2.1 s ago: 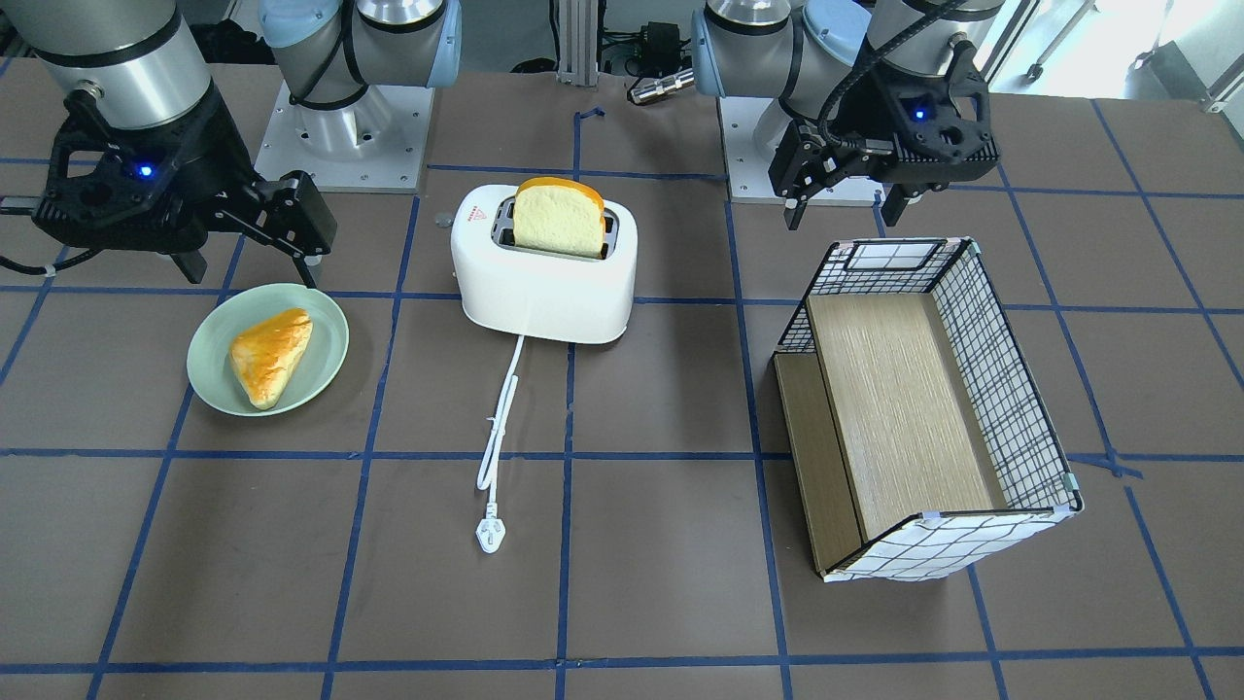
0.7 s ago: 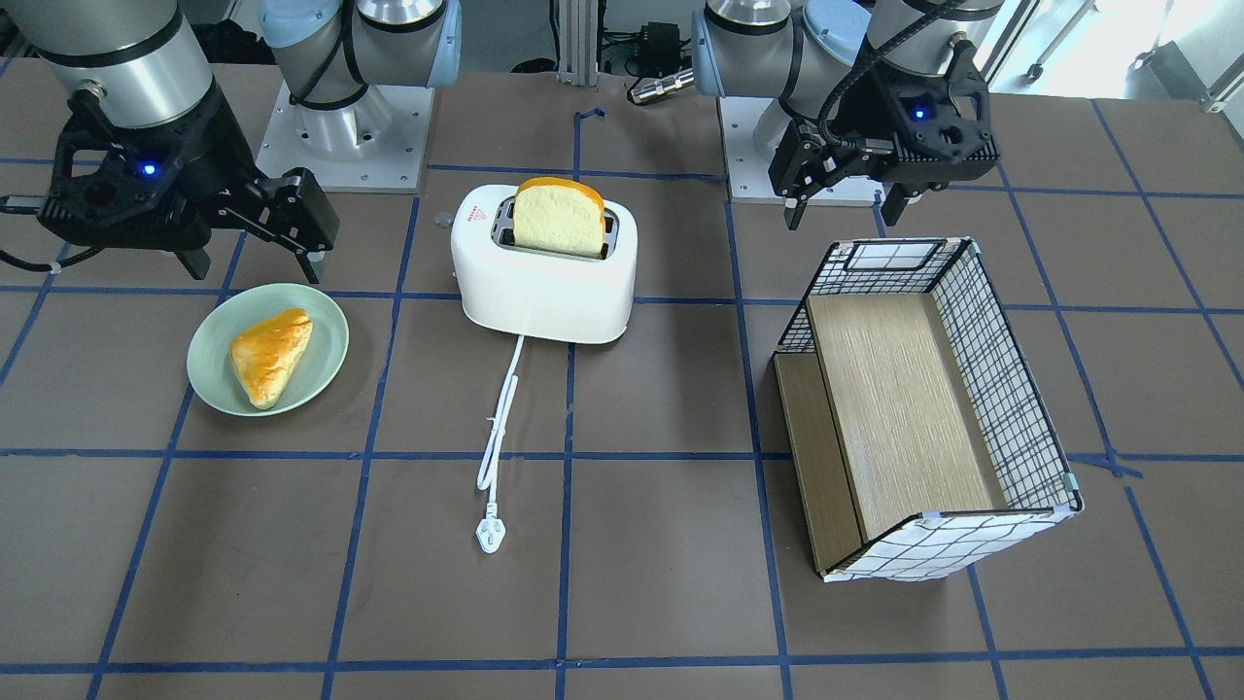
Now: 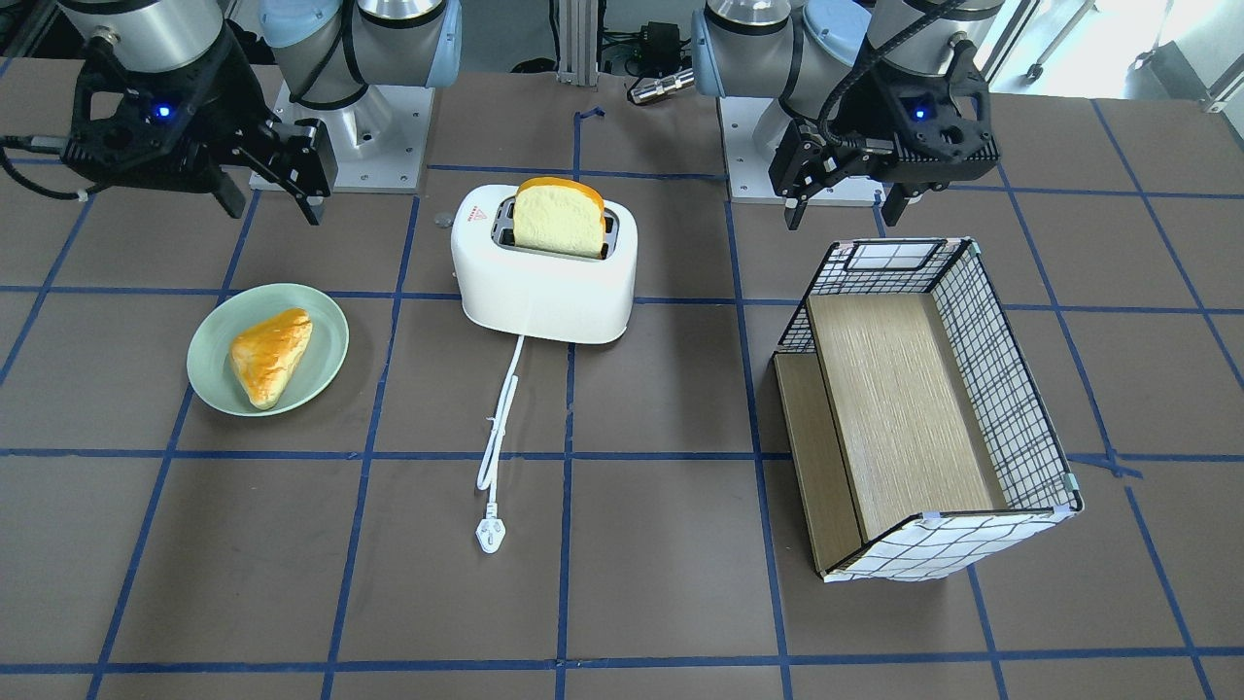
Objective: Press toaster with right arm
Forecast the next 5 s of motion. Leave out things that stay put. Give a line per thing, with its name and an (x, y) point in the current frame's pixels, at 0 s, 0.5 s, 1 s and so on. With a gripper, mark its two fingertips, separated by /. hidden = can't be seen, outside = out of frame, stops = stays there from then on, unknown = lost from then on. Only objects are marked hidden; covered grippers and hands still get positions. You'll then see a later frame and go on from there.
robot's right gripper: (321, 193)/(257, 186) (325, 141)/(325, 141) (347, 161)/(347, 161) (387, 184)/(386, 184) (415, 198)/(415, 198) (433, 203)/(432, 203) (439, 216)/(438, 216) (440, 226)/(440, 226) (442, 234)/(442, 234) (444, 239)/(444, 239) (449, 251)/(448, 251)

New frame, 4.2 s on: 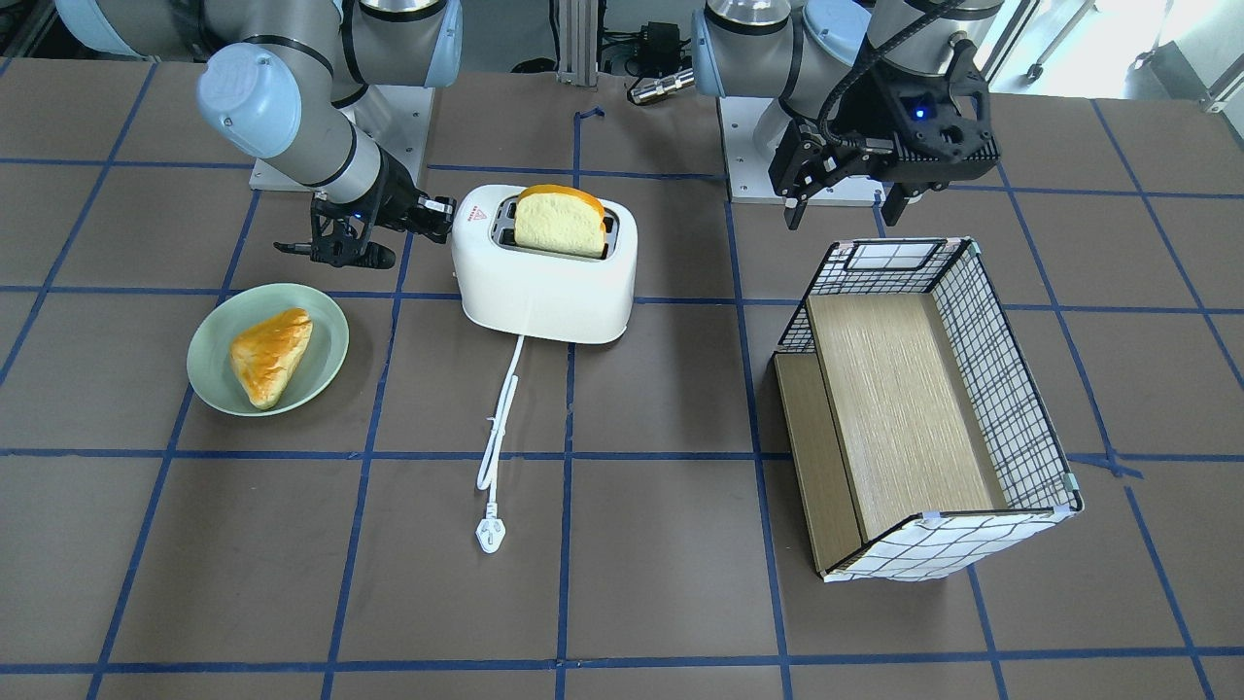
robot's right gripper: (443, 236)/(443, 236) (447, 245)/(446, 245) (449, 254)/(449, 254) (447, 255)/(446, 255) (428, 249)/(428, 249) (370, 238)/(368, 238) (339, 255)/(281, 251) (332, 255)/(232, 251) (330, 252)/(230, 248) (324, 262)/(222, 261) (319, 267)/(216, 266)

